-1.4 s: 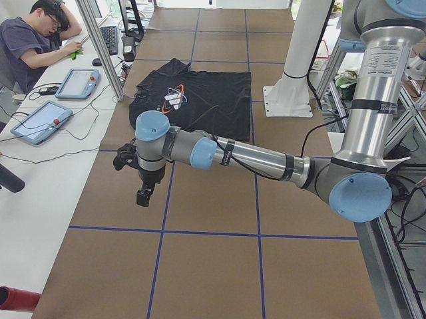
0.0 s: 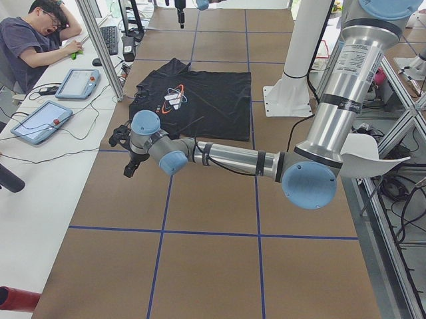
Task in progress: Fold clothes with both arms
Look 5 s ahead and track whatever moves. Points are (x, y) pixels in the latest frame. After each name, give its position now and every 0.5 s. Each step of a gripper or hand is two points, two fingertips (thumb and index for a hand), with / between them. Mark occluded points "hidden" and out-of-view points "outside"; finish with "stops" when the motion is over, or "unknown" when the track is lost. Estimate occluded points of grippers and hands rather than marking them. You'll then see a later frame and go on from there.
hand on the left: (55, 5)/(50, 2) (55, 6)/(49, 3) (54, 7)/(48, 4) (53, 11)/(46, 8) (52, 15)/(45, 13) (51, 18)/(44, 15) stops
robot's right gripper: (184, 28)/(182, 22) (176, 42)/(174, 36) (174, 54)/(173, 50) (176, 59)/(175, 55) (176, 60)/(175, 56) (176, 60)/(176, 58) (176, 59)/(176, 59) (176, 54)/(176, 54) (169, 61)/(169, 61) (160, 80)/(160, 80) (160, 85)/(160, 85)

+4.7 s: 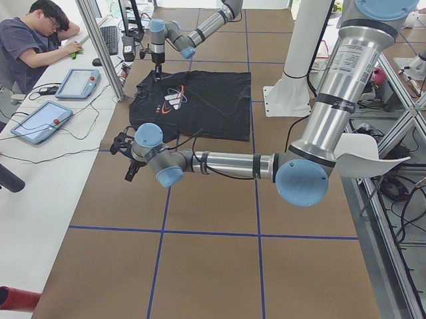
robot's left gripper: (130, 176)/(140, 159) (131, 177)/(140, 159) (134, 172)/(142, 154) (140, 155)/(147, 139) (146, 148)/(150, 133) (146, 148)/(150, 136) (147, 149)/(150, 139) (148, 150)/(151, 140) (149, 150)/(151, 141) (150, 150)/(152, 142) (151, 145)/(151, 145)
robot's right gripper: (160, 83)/(160, 83) (159, 85)/(159, 85) (156, 84)/(158, 80) (160, 75)/(163, 70) (170, 66)/(173, 62) stops

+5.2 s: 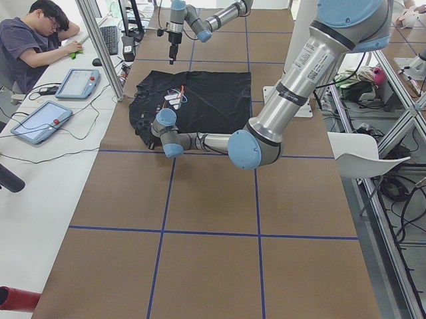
hand on the left: (51, 19)/(44, 16) (51, 19)/(44, 16) (43, 17)/(37, 15) (36, 16)/(29, 14) (33, 18)/(26, 16) stops
robot's left gripper: (151, 144)/(151, 144) (153, 129)/(153, 129) (155, 113)/(155, 113) (152, 103)/(152, 103) (159, 98)/(159, 98) (160, 96)/(159, 95) (171, 100)/(168, 86) (190, 103)/(187, 87) (200, 107)/(198, 89) (200, 109)/(198, 92) (200, 110)/(198, 93)
robot's right gripper: (172, 64)/(175, 61) (172, 64)/(175, 61) (172, 64)/(175, 61) (172, 63)/(175, 60) (173, 63)/(175, 60) (173, 63)/(175, 59) (177, 59)/(181, 56) (201, 54)/(204, 52) (228, 60)/(230, 57) (244, 70)/(244, 65) (249, 73)/(249, 68)

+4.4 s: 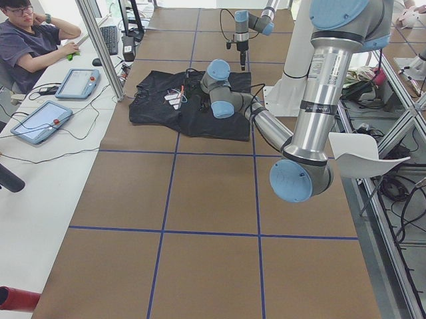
robot's left gripper: (200, 109)/(198, 92) (200, 110)/(198, 93) (200, 111)/(198, 93) (200, 111)/(198, 93) (199, 110)/(198, 93) (200, 112)/(198, 94) (200, 112)/(198, 95) (200, 114)/(198, 97) (211, 129)/(209, 113) (235, 139)/(232, 124) (244, 141)/(240, 126)
robot's right gripper: (242, 69)/(243, 64) (248, 72)/(248, 68) (251, 74)/(251, 70) (251, 75)/(251, 71) (251, 75)/(251, 72) (251, 75)/(251, 72) (251, 73)/(251, 73) (251, 70)/(251, 70) (251, 68)/(251, 68) (252, 65)/(252, 65) (252, 63)/(252, 63)

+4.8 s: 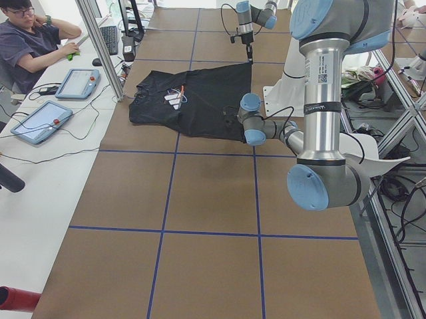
black printed T-shirt: (193, 102) (193, 102) (193, 102) (193, 102) (193, 101) (193, 101) (195, 100) (201, 97) (206, 95) (216, 94) (210, 96)
robot's left gripper: (243, 140)/(239, 126) (244, 141)/(240, 126) (246, 142)/(242, 128) (247, 142)/(244, 129) (247, 141)/(244, 131) (247, 138)/(245, 133) (246, 133)/(246, 133) (251, 121)/(251, 120) (263, 108)/(263, 107) (275, 103)/(275, 103) (267, 101)/(267, 100)
robot's right gripper: (252, 64)/(252, 63) (252, 63)/(252, 63) (252, 63)/(252, 63) (252, 62)/(252, 62) (252, 62)/(252, 62) (252, 62)/(252, 62) (252, 61)/(252, 61) (254, 56)/(254, 56) (263, 45)/(263, 45) (270, 39)/(270, 39) (254, 36)/(254, 36)

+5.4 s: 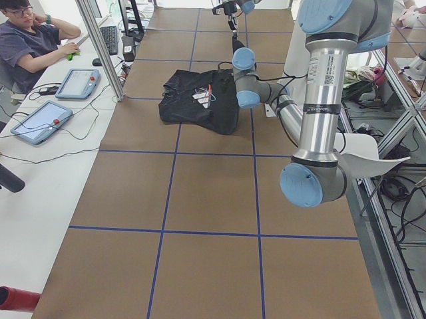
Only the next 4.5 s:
black printed T-shirt: (203, 97) (200, 97) (197, 96) (194, 94) (193, 94) (192, 95) (190, 96) (188, 97) stops
robot's left gripper: (241, 91)/(241, 91) (207, 100)/(207, 99) (192, 111)/(192, 110) (183, 107)/(183, 107) (172, 104)/(172, 104) (169, 112)/(169, 112) (163, 118)/(163, 118) (159, 119)/(159, 119) (161, 116)/(161, 115) (163, 112)/(161, 109)
robot's right gripper: (237, 37)/(237, 37) (220, 44)/(220, 44) (206, 43)/(206, 43) (194, 46)/(194, 46) (189, 49)/(189, 49) (186, 49)/(186, 49) (183, 50)/(184, 50) (182, 51)/(182, 51) stops

